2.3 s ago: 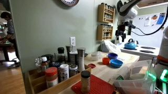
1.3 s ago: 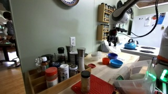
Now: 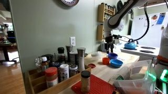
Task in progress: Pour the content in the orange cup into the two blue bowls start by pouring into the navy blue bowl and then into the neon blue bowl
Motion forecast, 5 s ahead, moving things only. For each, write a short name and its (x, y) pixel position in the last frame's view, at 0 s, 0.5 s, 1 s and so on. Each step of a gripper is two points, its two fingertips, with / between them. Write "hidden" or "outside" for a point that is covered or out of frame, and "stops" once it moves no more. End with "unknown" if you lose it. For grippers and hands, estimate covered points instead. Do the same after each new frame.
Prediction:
orange cup: (106, 61) (106, 61) (106, 61) (106, 61) (107, 61) (106, 58) (110, 52) (114, 45) (115, 47) (116, 48) (116, 48)
gripper: (112, 53)/(108, 54) (110, 55)/(107, 56) (110, 57)/(107, 59) (109, 59)/(107, 60) (108, 59)/(108, 59) (108, 57)/(107, 57) (113, 47)/(113, 47) (116, 43)/(116, 43) (117, 44)/(117, 45) (118, 46)/(118, 46) (118, 46)/(118, 46)

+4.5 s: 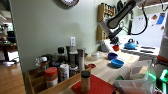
gripper: (118, 46)/(118, 46) (118, 46)/(118, 46) (118, 45)/(118, 45) (118, 45)/(118, 45) (118, 44)/(118, 45) (118, 44)/(117, 44) (117, 43)/(117, 43) (117, 43)/(117, 43) (116, 43)/(116, 43) stops

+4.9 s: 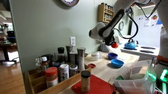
orange cup: (115, 45) (116, 46) (116, 46) (119, 48) (120, 49) (121, 49) (123, 48) (123, 48) (122, 48) (121, 47) (118, 49)
gripper: (116, 42)/(115, 43) (116, 42)/(116, 42) (117, 43)/(117, 43) (118, 44)/(118, 45) (119, 46)/(119, 46) (120, 45)/(120, 46) (122, 45)/(122, 45) (120, 44)/(120, 44) (119, 44)/(119, 44) (119, 43)/(119, 43) (116, 45)/(116, 46)

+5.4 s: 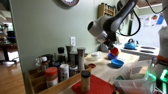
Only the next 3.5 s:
orange cup: (114, 52) (111, 55) (107, 57) (104, 60) (104, 62) (104, 64) stops
gripper: (114, 48)/(114, 48) (112, 52)/(111, 52) (109, 54)/(109, 54) (106, 57)/(106, 58) (106, 60)/(106, 60) (106, 58)/(103, 60) (106, 50)/(102, 53) unknown

